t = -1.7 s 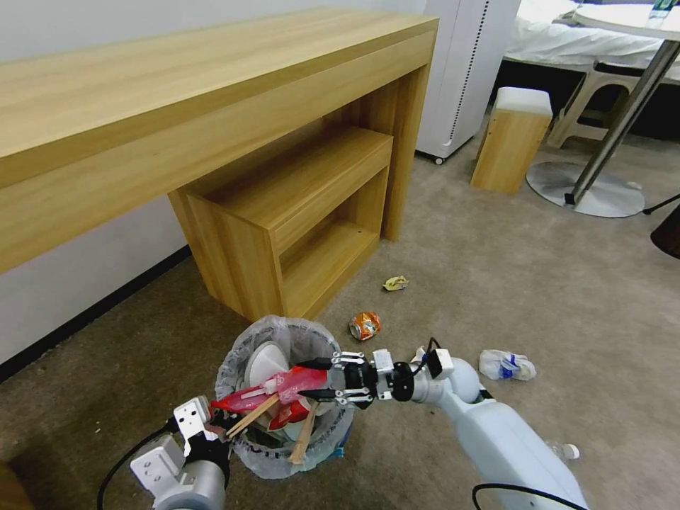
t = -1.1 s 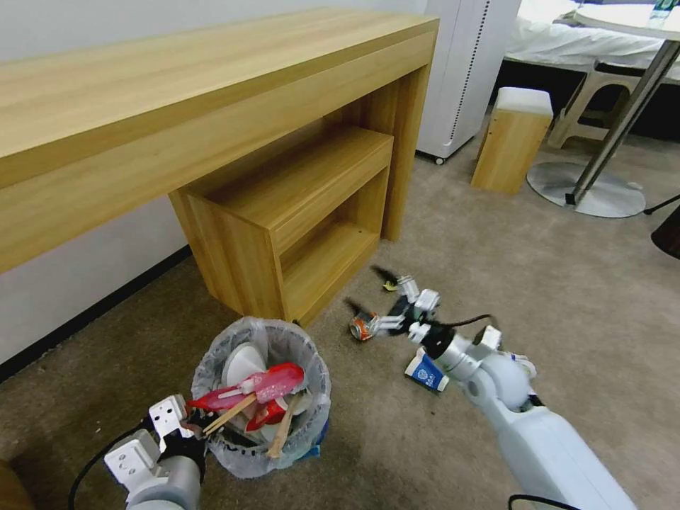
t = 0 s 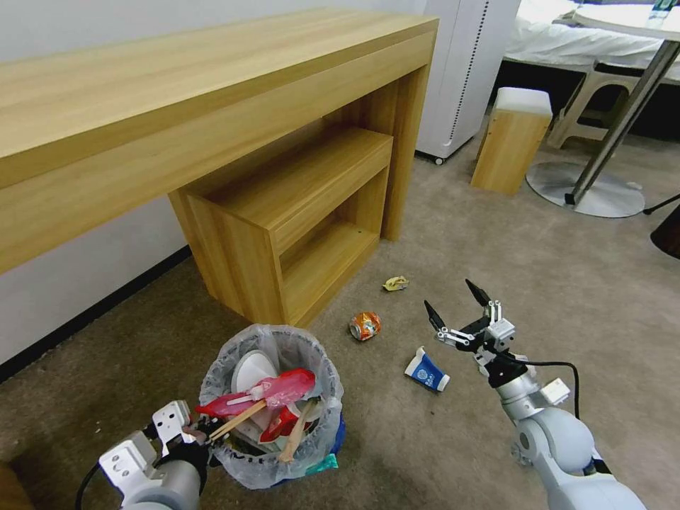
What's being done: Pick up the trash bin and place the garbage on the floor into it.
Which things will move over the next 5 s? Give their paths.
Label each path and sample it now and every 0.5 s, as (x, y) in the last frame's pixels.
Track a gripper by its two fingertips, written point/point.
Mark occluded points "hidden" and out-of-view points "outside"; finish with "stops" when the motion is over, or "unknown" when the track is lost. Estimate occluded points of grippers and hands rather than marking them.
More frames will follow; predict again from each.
blue trash bin with plastic liner: (273, 407) (277, 408) (272, 405) (265, 399) (257, 392) (250, 386) (241, 385) stops
red wrapper with chopsticks: (258, 397) (263, 398) (258, 396) (252, 391) (245, 386) (238, 381) (229, 380) stops
plastic bottle with green label: (546, 453) (542, 450) (527, 439) (524, 437) stops
crushed blue and white paper cup: (427, 371) (424, 370) (412, 366) stops
crumpled white and blue plastic bag: (507, 366) (503, 365) (489, 357) stops
robot's left gripper: (221, 408)/(221, 408) (225, 409)/(226, 408) (219, 408)/(220, 407) (219, 406)/(219, 406) (213, 398)/(213, 398) (198, 390)/(199, 390) (191, 388)/(192, 388) stops
robot's right gripper: (468, 283)/(426, 305) (475, 284)/(433, 306) (476, 284)/(435, 304) (491, 291)/(448, 306) (526, 284)/(480, 292) (549, 284)/(501, 291) (594, 366)/(541, 348) (545, 429)/(502, 404) (532, 463)/(492, 433) (532, 445)/(496, 415) (536, 435)/(499, 406)

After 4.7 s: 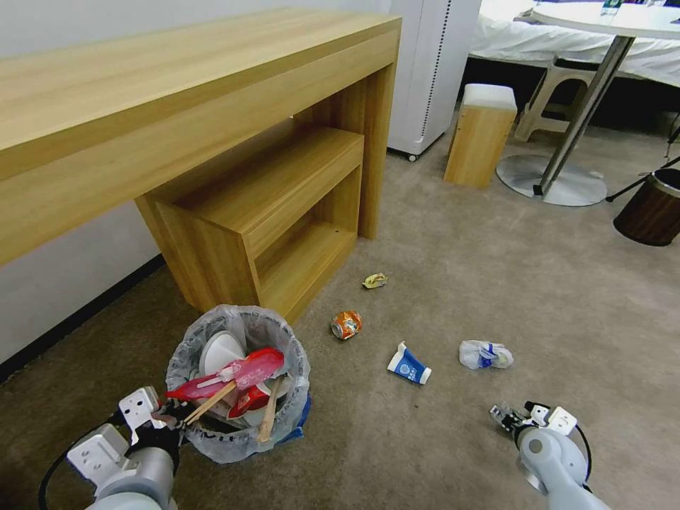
blue trash bin with plastic liner: (239, 384) (238, 384) (238, 384) (239, 384) (240, 385) (246, 389) (277, 403) (306, 409) (314, 410) (311, 411) (306, 412)
red wrapper with chopsticks: (227, 379) (227, 380) (227, 380) (229, 381) (229, 382) (236, 386) (268, 398) (295, 403) (303, 404) (300, 405) (295, 406)
plastic bottle with green label: (524, 436) (525, 431) (527, 430) (525, 428) (521, 420) (506, 395) (445, 301) (370, 305) (343, 337) (344, 352) (348, 362)
robot's left gripper: (188, 389)/(188, 388) (190, 389)/(190, 389) (188, 389)/(189, 388) (190, 389)/(190, 389) (190, 390)/(191, 390) (193, 393)/(194, 393) (224, 407)/(224, 407) (260, 410)/(260, 410) (262, 409)/(263, 409) (252, 408)/(253, 408) (253, 411)/(253, 411)
robot's right gripper: (533, 440)/(497, 410) (534, 408)/(493, 390) (531, 415)/(498, 432) (537, 419)/(511, 442) (538, 422)/(519, 436) (499, 389)/(493, 394) (426, 289)/(424, 292) (346, 314)/(345, 319) (329, 345)/(328, 356) (353, 323)/(348, 357) (356, 327)/(348, 369)

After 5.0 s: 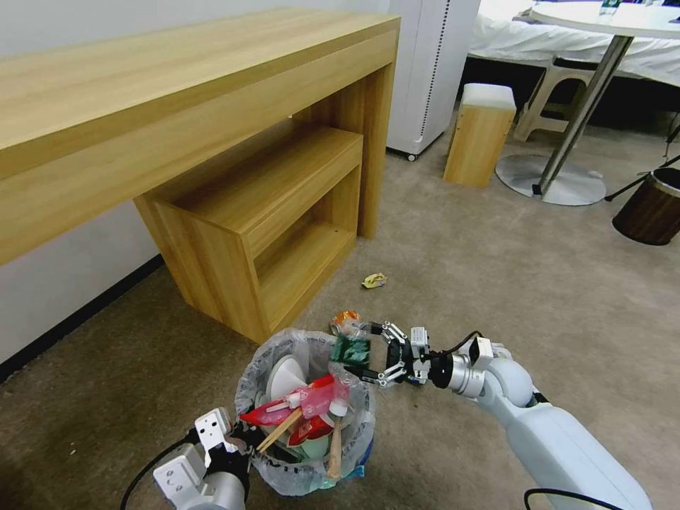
blue trash bin with plastic liner: (306, 412) (306, 410) (299, 405) (285, 401) (272, 397) (254, 393) (228, 394) (221, 398) (227, 396) (229, 393) (235, 394)
red wrapper with chopsticks: (295, 406) (296, 405) (289, 401) (276, 397) (263, 394) (247, 391) (222, 392) (214, 395) (220, 394) (222, 391) (228, 391)
plastic bottle with green label: (348, 362) (339, 367) (331, 363) (318, 359) (304, 355) (287, 351) (261, 351) (254, 353) (260, 353) (261, 352) (266, 352)
crushed blue and white paper cup: (409, 366) (409, 366) (409, 366) (409, 366) (409, 366) (409, 367) (412, 382) (411, 384) (411, 384) (411, 385) (394, 381)
crumpled white and blue plastic bag: (486, 355) (486, 355) (486, 355) (486, 355) (486, 355) (486, 356) (492, 371) stops
robot's left gripper: (253, 411)/(253, 411) (253, 409)/(254, 408) (247, 406)/(247, 405) (213, 399)/(213, 399) (210, 397)/(211, 397) (204, 397)/(204, 396) (177, 400)/(177, 400) (167, 406)/(168, 405) (172, 404)/(172, 404) (175, 401)/(175, 401) (178, 400)/(178, 400)
robot's right gripper: (356, 327)/(348, 369) (353, 322)/(346, 364) (378, 269)/(363, 304) (496, 229)/(453, 248) (527, 264)/(481, 277) (521, 274)/(477, 289) (510, 278)/(467, 292) (484, 328)/(447, 333) (460, 364)/(427, 367) (423, 371)/(405, 374) (415, 376)/(412, 377)

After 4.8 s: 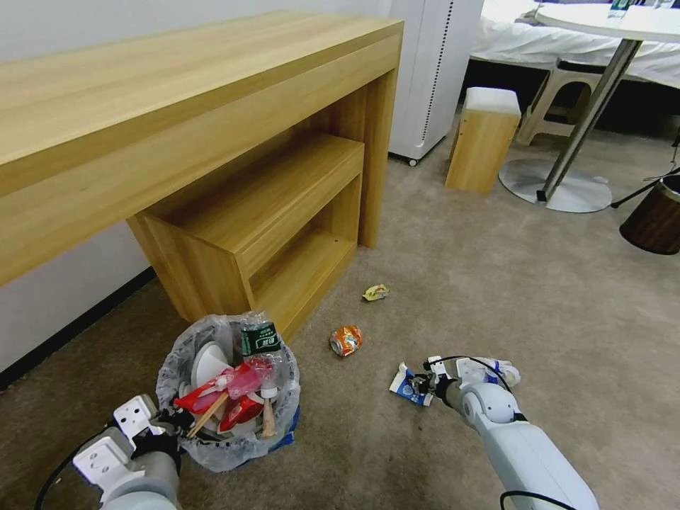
blue trash bin with plastic liner: (229, 392) (242, 396) (255, 400) (266, 404) (266, 404) (261, 404) (249, 399) (242, 393) (238, 390) stops
red wrapper with chopsticks: (223, 389) (236, 393) (248, 398) (258, 402) (258, 402) (254, 400) (244, 395) (236, 389) (232, 387) stops
plastic bottle with green label: (261, 351) (274, 354) (286, 357) (296, 359) (296, 360) (289, 361) (278, 358) (271, 353) (267, 350) stops
crushed blue and white paper cup: (411, 386) (368, 374) (325, 362) (286, 356) (274, 387) (266, 416) (254, 412) (247, 406) (243, 403) stops
robot's left gripper: (177, 400)/(177, 400) (180, 402)/(181, 401) (207, 411)/(207, 411) (216, 410)/(216, 410) (216, 409)/(216, 409) (211, 410)/(211, 410) (196, 406)/(196, 406) (190, 401)/(190, 400) (180, 396)/(180, 396) (181, 400)/(181, 400) (182, 403)/(183, 402)
robot's right gripper: (417, 377)/(408, 379) (411, 364)/(411, 364) (348, 334)/(348, 335) (281, 343)/(281, 343) (285, 350)/(283, 366) (313, 319)/(304, 360) (446, 269)/(412, 285) (496, 285)/(456, 299) (514, 279)/(471, 293) (510, 324)/(478, 345) (512, 352)/(490, 377)

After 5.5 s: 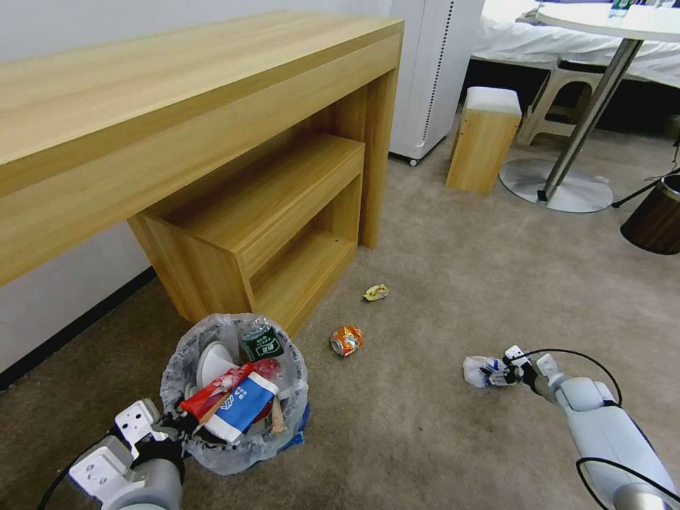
blue trash bin with plastic liner: (236, 393) (238, 391) (239, 391) (254, 397) (280, 403) (302, 405) (303, 407) (296, 407) (299, 410) stops
red wrapper with chopsticks: (229, 389) (231, 387) (232, 387) (247, 394) (273, 400) (295, 403) (295, 404) (290, 402) (293, 403) stops
plastic bottle with green label: (265, 351) (266, 349) (267, 348) (281, 356) (305, 364) (324, 367) (324, 371) (318, 371) stops
crushed blue and white paper cup: (241, 406) (243, 404) (244, 404) (259, 410) (284, 415) (304, 417) (304, 420) (294, 422) (298, 426) stops
crumpled white and blue plastic bag: (490, 372) (490, 374) (481, 362) (445, 330) (383, 328) (323, 353) (310, 379) (319, 375) (327, 374) (327, 357) (307, 380)
robot's left gripper: (182, 402)/(183, 402) (184, 399)/(184, 399) (185, 398)/(185, 398) (201, 403)/(201, 402) (231, 409)/(232, 409) (251, 409)/(252, 409) (254, 411)/(254, 411) (245, 411)/(245, 411) (243, 412)/(244, 412) (251, 415)/(252, 415) (246, 412)/(246, 412)
robot's right gripper: (510, 352)/(484, 370) (499, 365)/(486, 375) (493, 371)/(493, 371) (433, 314)/(433, 314) (388, 306)/(388, 306) (307, 354)/(307, 354) (303, 369)/(301, 382) (340, 316)/(333, 357) (360, 295)/(346, 339) (339, 287)/(313, 315) (299, 309)/(282, 352)

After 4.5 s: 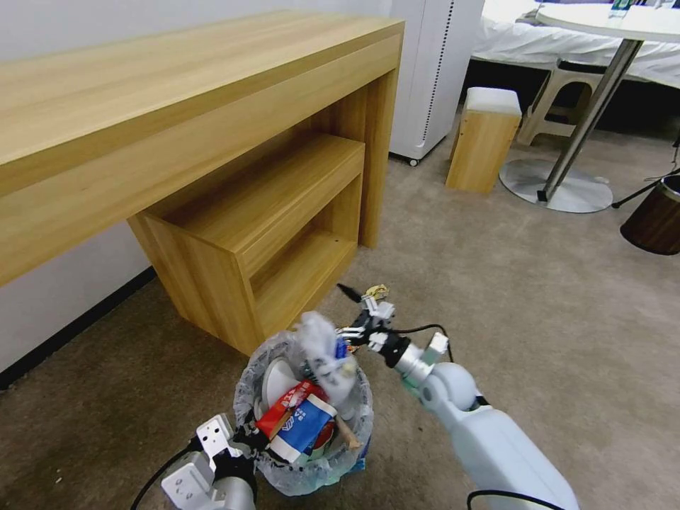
blue trash bin with plastic liner: (304, 412) (302, 410) (291, 407) (267, 405) (257, 404) (251, 403) (229, 404) (204, 410) (178, 417) (169, 418) (185, 414)
red wrapper with chopsticks: (297, 407) (296, 404) (285, 402) (261, 400) (250, 399) (243, 398) (221, 403) (194, 411) (168, 419) (157, 421) (174, 417)
plastic bottle with green label: (321, 377) (319, 375) (308, 372) (285, 370) (276, 369) (270, 368) (245, 368) (222, 373) (198, 379) (189, 379) (203, 377)
crushed blue and white paper cup: (304, 429) (299, 428) (287, 427) (263, 426) (254, 426) (249, 425) (227, 428) (203, 435) (180, 442) (169, 443) (186, 439)
crumpled white and blue plastic bag: (327, 357) (307, 380) (286, 392) (263, 388) (253, 386) (246, 385) (224, 387) (199, 394) (173, 401) (164, 402) (180, 398)
robot's left gripper: (251, 415)/(252, 415) (246, 412)/(246, 412) (244, 412)/(244, 411) (211, 411)/(212, 411) (208, 411)/(209, 411) (200, 413)/(200, 413) (178, 419)/(179, 419) (145, 425)/(145, 425) (124, 441)/(124, 441) (115, 444)/(115, 443) (131, 440)/(131, 439)
robot's right gripper: (339, 287)/(313, 315) (299, 309)/(282, 352) (297, 290)/(281, 335) (455, 238)/(416, 262) (492, 264)/(450, 286) (478, 272)/(438, 294) (463, 274)/(426, 295) (455, 274)/(418, 295) (452, 278)/(416, 300) (444, 282)/(409, 302) (393, 324)/(370, 348)

